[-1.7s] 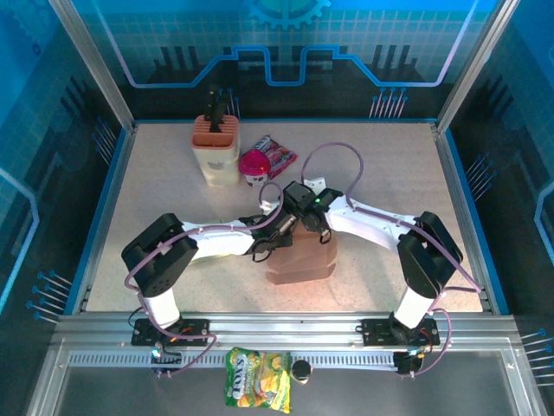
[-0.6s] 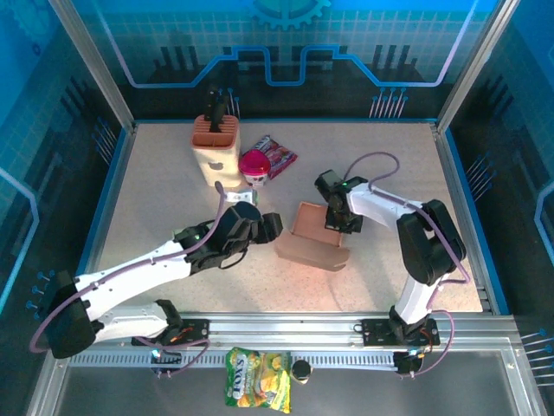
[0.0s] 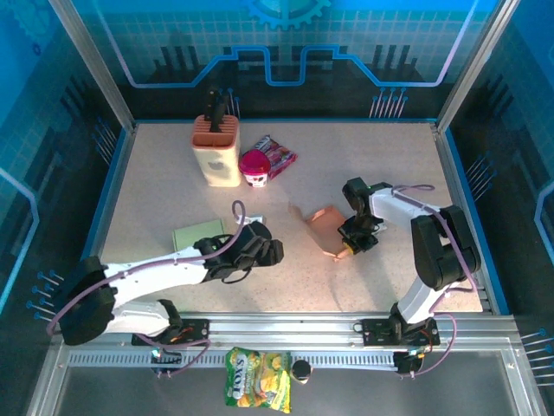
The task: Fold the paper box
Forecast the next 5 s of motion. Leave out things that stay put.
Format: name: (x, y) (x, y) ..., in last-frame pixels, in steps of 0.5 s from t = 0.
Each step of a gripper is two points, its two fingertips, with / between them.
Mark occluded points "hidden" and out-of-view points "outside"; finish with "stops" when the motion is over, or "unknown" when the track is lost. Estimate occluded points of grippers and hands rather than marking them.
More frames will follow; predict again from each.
robot's left gripper: (262, 251)/(279, 250) (287, 255)/(302, 254) (295, 245)/(310, 245) (294, 245)/(310, 244) (293, 244)/(309, 243) (290, 242)/(307, 242) (272, 243)/(289, 242) (263, 248)/(281, 248) (276, 239)/(297, 246) (290, 228)/(300, 233) (294, 232)/(294, 232)
robot's right gripper: (350, 251)/(351, 251) (335, 253)/(341, 262) (338, 225)/(354, 242) (310, 214)/(326, 212) (301, 217)/(312, 213) (305, 213)/(305, 213) (318, 205)/(318, 205) (336, 207)/(336, 207) (332, 205)/(332, 207) (329, 204)/(330, 205) (324, 197)/(329, 207)

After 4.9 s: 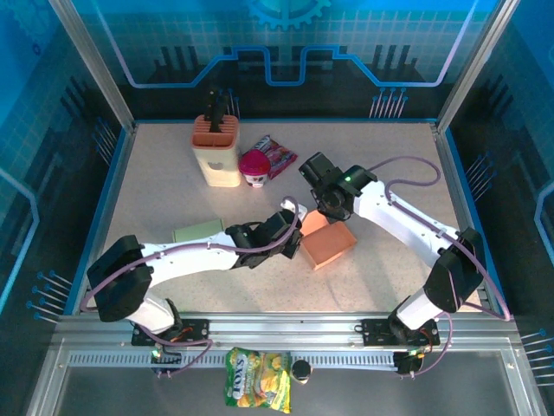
pink paper box: (327, 235) (315, 231) (303, 227) (295, 224) (292, 223) (289, 222) (288, 220) (289, 218) (295, 217) (301, 217) (306, 217)
robot's left gripper: (293, 232)/(295, 232) (284, 226)/(284, 226) (265, 221)/(265, 221) (263, 221)/(263, 221) (261, 219)/(261, 219) (259, 215)/(260, 215) (258, 211)/(258, 211) (258, 211)/(259, 211) (266, 196)/(266, 196) (275, 205)/(275, 205) (279, 208)/(279, 208)
robot's right gripper: (328, 203)/(329, 205) (325, 171)/(343, 185) (334, 192)/(348, 193) (318, 200)/(331, 197) (315, 198)/(320, 197) (315, 198)/(316, 197) (314, 201)/(319, 199) (316, 200)/(316, 200) (319, 194)/(319, 194) (321, 198)/(321, 198) (322, 210)/(336, 207)

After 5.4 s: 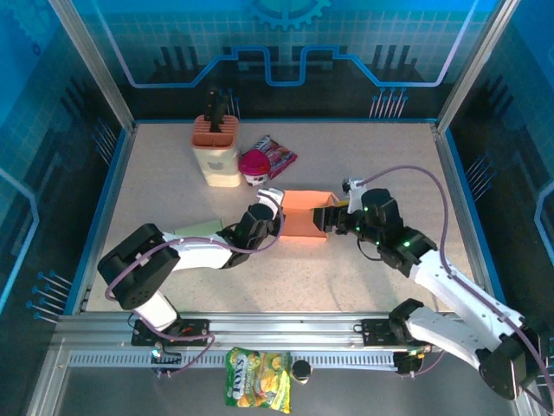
pink paper box: (306, 216) (306, 215) (306, 217) (304, 220) (303, 223) (302, 225) (300, 225) (300, 224) (301, 226) (301, 227) (295, 230)
robot's left gripper: (277, 205)/(278, 205) (278, 203)/(278, 203) (279, 201)/(279, 202) (280, 206)/(282, 207) (281, 211)/(284, 212) (276, 218)/(284, 220) (270, 224)/(284, 226) (259, 237)/(276, 237) (247, 215)/(267, 211) (265, 204)/(283, 202) (274, 214)/(286, 214)
robot's right gripper: (316, 210)/(338, 205) (337, 184)/(351, 195) (326, 192)/(334, 202) (323, 198)/(330, 207) (321, 203)/(328, 211) (320, 216)/(328, 222) (320, 219)/(328, 225) (322, 222)/(331, 227) (321, 229)/(336, 236) (321, 232)/(334, 235) (319, 229)/(331, 231)

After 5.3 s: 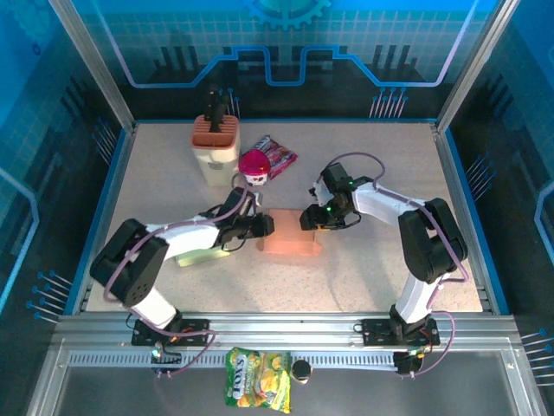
pink paper box: (289, 232) (288, 235) (286, 237) (285, 238) (283, 240) (281, 238) (280, 236) (288, 226) (296, 216) (300, 219) (301, 220)
robot's left gripper: (264, 227)/(272, 226) (252, 237)/(262, 234) (253, 239)/(262, 236) (255, 240)/(261, 237) (256, 238)/(260, 237) (254, 238)/(256, 237) (254, 237)/(256, 236) (247, 239)/(256, 237) (268, 224)/(280, 241) (276, 221)/(283, 242) (281, 220)/(285, 240)
robot's right gripper: (304, 229)/(317, 229) (301, 228)/(317, 229) (299, 227)/(313, 231) (297, 227)/(311, 232) (297, 228)/(311, 235) (298, 229)/(309, 236) (292, 233)/(299, 240) (292, 231)/(296, 236) (307, 215)/(309, 223) (310, 220)/(313, 228) (311, 219)/(314, 228)

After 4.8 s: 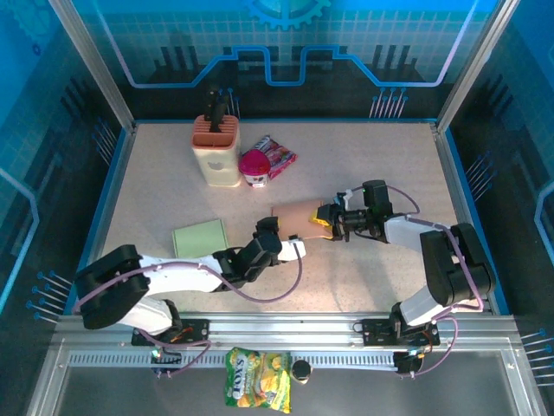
pink paper box: (300, 220) (302, 220) (304, 225) (298, 247) (294, 251) (291, 254) stops
robot's left gripper: (278, 222)/(284, 243) (283, 221)/(286, 234) (285, 226)/(288, 237) (281, 250)/(284, 262) (276, 254)/(280, 268) (276, 252)/(281, 266) (276, 251)/(281, 265) (277, 251)/(281, 264) (277, 251)/(282, 264) (277, 251)/(281, 262) (275, 244)/(281, 259)
robot's right gripper: (311, 220)/(313, 228) (312, 218)/(315, 227) (320, 210)/(324, 226) (343, 210)/(354, 219) (324, 239)/(340, 238) (318, 238)/(330, 236) (317, 238)/(325, 236) (316, 233)/(320, 232) (319, 234)/(319, 234) (319, 237)/(319, 237) (320, 239)/(320, 239)

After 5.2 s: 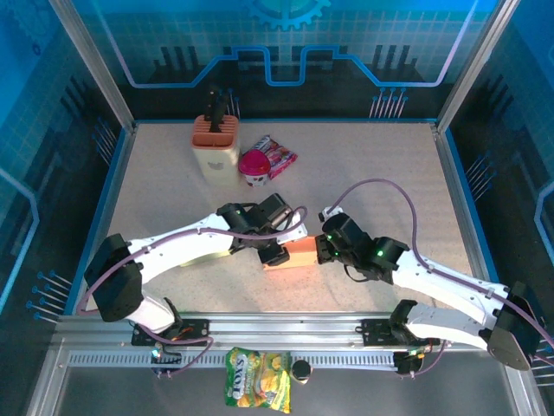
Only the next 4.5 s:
robot's left gripper: (276, 240)/(283, 256) (277, 240)/(283, 255) (276, 240)/(283, 255) (256, 236)/(266, 245) (251, 246)/(260, 252) (255, 247)/(262, 252) (259, 249)/(260, 250) (262, 247)/(262, 248) stops

